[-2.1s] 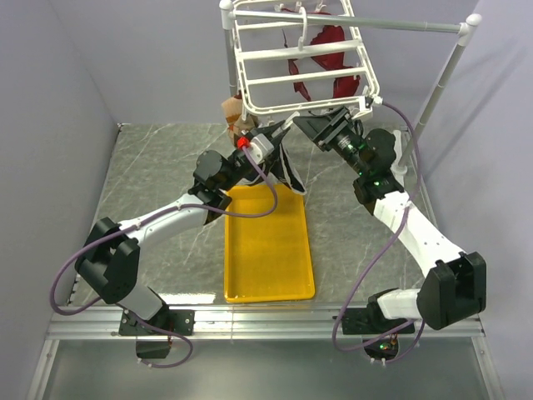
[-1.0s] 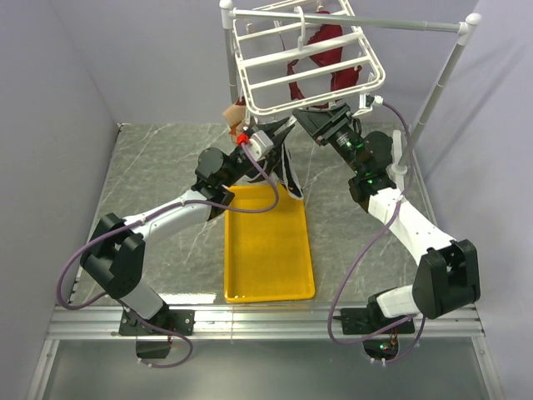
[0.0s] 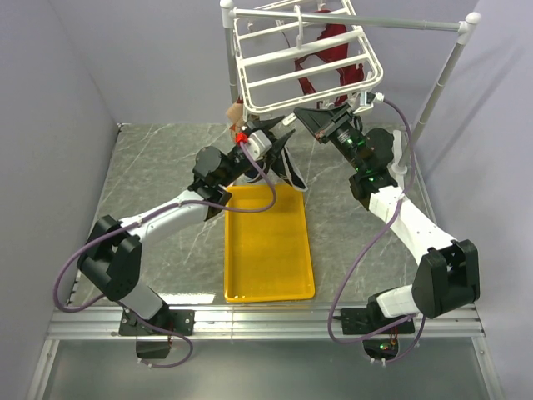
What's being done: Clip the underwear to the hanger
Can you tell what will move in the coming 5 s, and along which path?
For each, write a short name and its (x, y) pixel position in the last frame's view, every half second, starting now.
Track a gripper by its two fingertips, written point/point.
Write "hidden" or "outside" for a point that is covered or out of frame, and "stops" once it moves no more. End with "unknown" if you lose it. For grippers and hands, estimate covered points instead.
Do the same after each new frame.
navy underwear with white trim: (272, 162) (269, 162) (266, 162) (266, 162) (263, 157) (261, 154) (262, 154) (265, 160) (263, 155) (258, 152) (262, 150)
robot's left gripper: (285, 118)/(295, 129) (265, 137)/(272, 167) (291, 162)/(277, 186) (293, 169)/(276, 187) (289, 164)/(271, 181) (279, 158)/(268, 169) (279, 162)/(279, 162) (276, 153)/(276, 153) (267, 144)/(267, 144) (260, 132)/(260, 132) (267, 129)/(267, 129)

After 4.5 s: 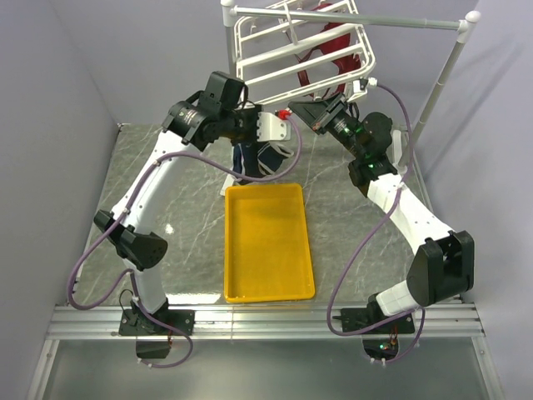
navy underwear with white trim: (258, 152) (262, 150) (266, 148) (269, 146) (268, 145) (267, 143) (271, 146) (268, 145) (269, 143) (265, 143) (264, 142)
robot's left gripper: (260, 132)/(260, 132) (267, 129)/(267, 129) (270, 122)/(270, 122) (275, 119)/(275, 119) (275, 120)/(275, 120) (274, 117)/(274, 117) (276, 121)/(276, 121) (276, 120)/(276, 120) (280, 112)/(280, 112) (276, 118)/(276, 118) (276, 119)/(276, 119)

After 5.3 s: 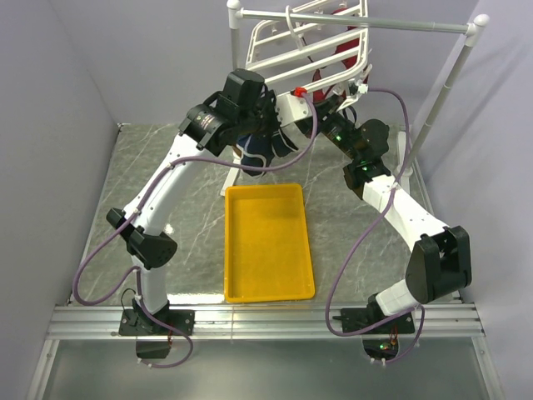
navy underwear with white trim: (264, 142) (265, 143) (265, 144) (264, 145) (265, 148) (267, 155) (263, 153) (260, 151) (260, 154) (256, 169) (258, 166)
robot's left gripper: (276, 119)/(276, 119) (276, 119)/(276, 119) (277, 122)/(277, 122) (275, 120)/(275, 120) (278, 121)/(278, 121) (285, 130)/(285, 130) (264, 128)/(264, 128) (267, 119)/(267, 119) (273, 124)/(273, 124) (256, 176)/(256, 176) (259, 181)/(257, 188)

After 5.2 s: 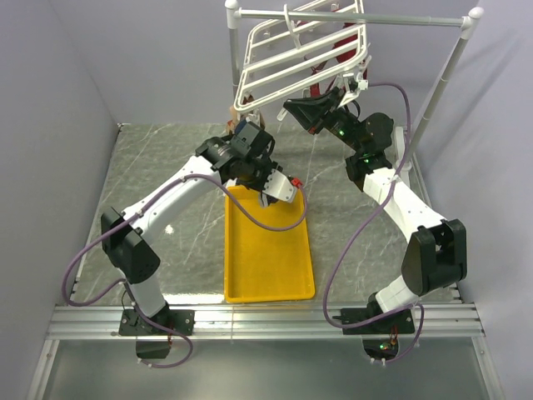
navy underwear with white trim: (258, 164) (258, 163) (258, 163) (262, 163) (263, 163) (265, 163) (266, 162) (267, 160) (269, 158) (271, 156) (275, 156)
robot's left gripper: (261, 173)/(258, 181) (263, 158)/(256, 172) (266, 159)/(250, 173) (258, 165)/(239, 184) (268, 162)/(250, 180) (276, 162)/(260, 179) (282, 151)/(273, 161) (284, 152)/(275, 161) (286, 156)/(276, 165) (287, 159)/(285, 160) (287, 156)/(287, 156)

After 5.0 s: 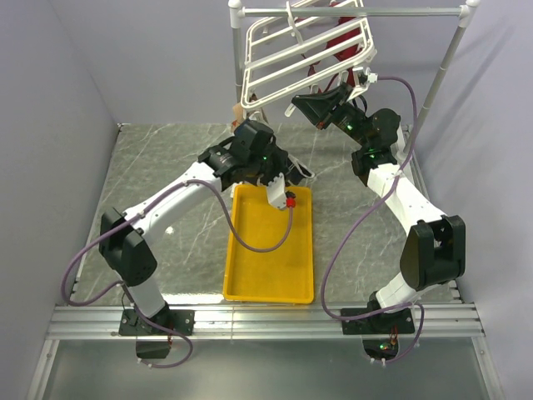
navy underwear with white trim: (275, 156) (275, 150) (266, 149) (263, 148) (265, 148) (264, 147) stops
robot's left gripper: (286, 156)/(286, 156) (286, 142)/(286, 142) (271, 124)/(271, 124) (274, 117)/(274, 117) (279, 116)/(279, 116) (276, 120)/(276, 120) (270, 113)/(270, 113) (274, 110)/(274, 110) stops

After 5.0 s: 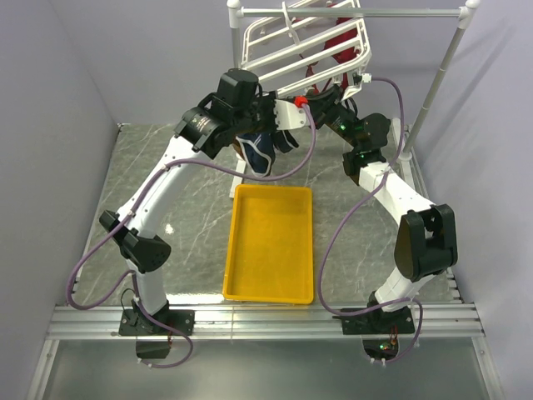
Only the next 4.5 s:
navy underwear with white trim: (264, 143) (266, 142) (267, 141) (268, 141) (267, 145) (265, 149) (265, 149) (270, 142) (273, 150) (273, 144)
robot's left gripper: (276, 112)/(276, 112) (279, 108)/(279, 108) (279, 109)/(279, 109) (281, 109)/(281, 109) (282, 110)/(282, 110) (277, 119)/(279, 126) (268, 113)/(277, 148) (243, 125)/(260, 154) (213, 140)/(232, 155) (186, 169)/(209, 176)
robot's right gripper: (285, 99)/(286, 99) (284, 99)/(284, 98) (283, 99)/(284, 98) (283, 100)/(284, 99) (279, 105)/(287, 98) (277, 114)/(288, 105) (283, 129)/(295, 117) (289, 150)/(303, 135) (300, 173)/(316, 154) (333, 187)/(356, 176)

